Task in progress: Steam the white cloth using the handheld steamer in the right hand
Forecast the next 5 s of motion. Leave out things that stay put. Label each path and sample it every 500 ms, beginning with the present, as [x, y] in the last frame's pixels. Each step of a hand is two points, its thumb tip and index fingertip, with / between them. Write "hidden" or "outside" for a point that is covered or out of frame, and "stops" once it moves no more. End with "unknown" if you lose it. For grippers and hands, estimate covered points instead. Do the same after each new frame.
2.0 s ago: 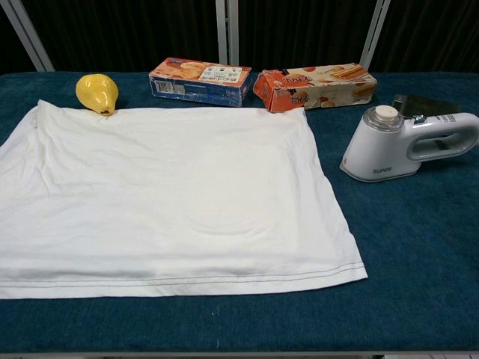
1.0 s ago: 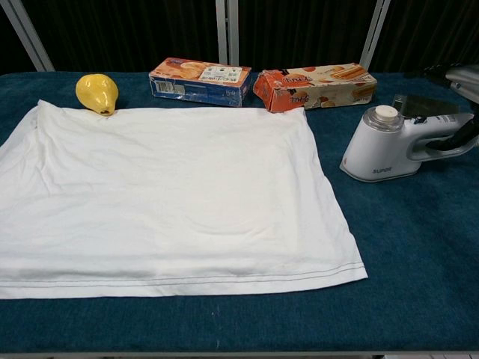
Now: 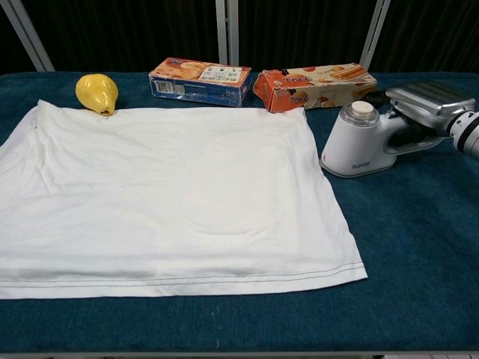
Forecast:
white handheld steamer: [379, 140] [367, 128] [320, 111] [248, 122] [222, 149] [212, 181] [217, 174] [223, 174] [238, 200] [255, 171] [262, 164]
right robot hand: [390, 143]/[366, 108] [379, 136]/[363, 102] [334, 120]/[319, 86] [263, 125]/[247, 96] [238, 148]/[220, 119] [234, 178]/[208, 148] [239, 168]/[213, 140] [243, 168]/[218, 141] [260, 189]/[231, 164] [277, 167]/[250, 136] [280, 158]/[258, 133]

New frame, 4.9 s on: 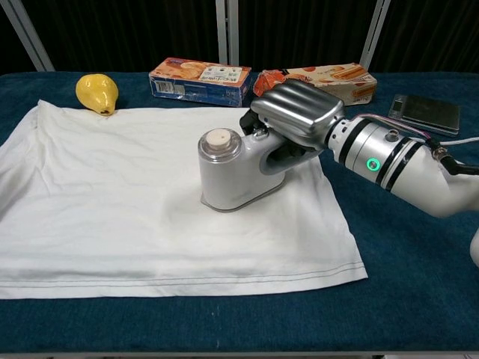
white handheld steamer: [252, 166] [303, 156] [301, 121] [261, 137] [265, 137] [290, 130] [274, 128] [270, 147] [273, 169] [295, 183] [359, 127]
right robot hand: [270, 159]/[248, 135] [320, 154]/[299, 127] [321, 121]/[301, 90] [276, 134]/[259, 106] [279, 139]/[269, 112] [303, 130]/[292, 103] [292, 121]/[277, 92] [288, 140]/[272, 113] [292, 162]/[274, 136] [321, 177]/[299, 149] [394, 126]/[371, 91]
left robot hand: outside [43, 200]/[77, 168] [64, 222]/[96, 192] [65, 231]/[96, 201] [66, 234]/[97, 204] [69, 234]/[100, 204] [71, 233]/[101, 204] [71, 234]/[102, 204] [73, 234]/[103, 204] [70, 229]/[100, 199] [55, 202]/[85, 172]

